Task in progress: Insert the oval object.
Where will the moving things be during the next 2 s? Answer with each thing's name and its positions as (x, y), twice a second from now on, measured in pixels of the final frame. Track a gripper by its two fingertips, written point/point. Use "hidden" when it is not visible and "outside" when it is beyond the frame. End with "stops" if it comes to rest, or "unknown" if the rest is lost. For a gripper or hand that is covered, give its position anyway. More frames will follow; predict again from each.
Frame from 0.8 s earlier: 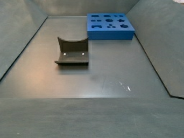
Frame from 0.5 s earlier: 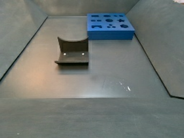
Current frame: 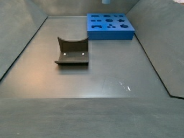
light blue oval peg: (106, 1) (108, 4) (108, 7) (110, 10) (109, 13)
robot gripper: outside outside (103, 5)/(113, 5) (105, 8)/(115, 8) (105, 12)/(114, 12)

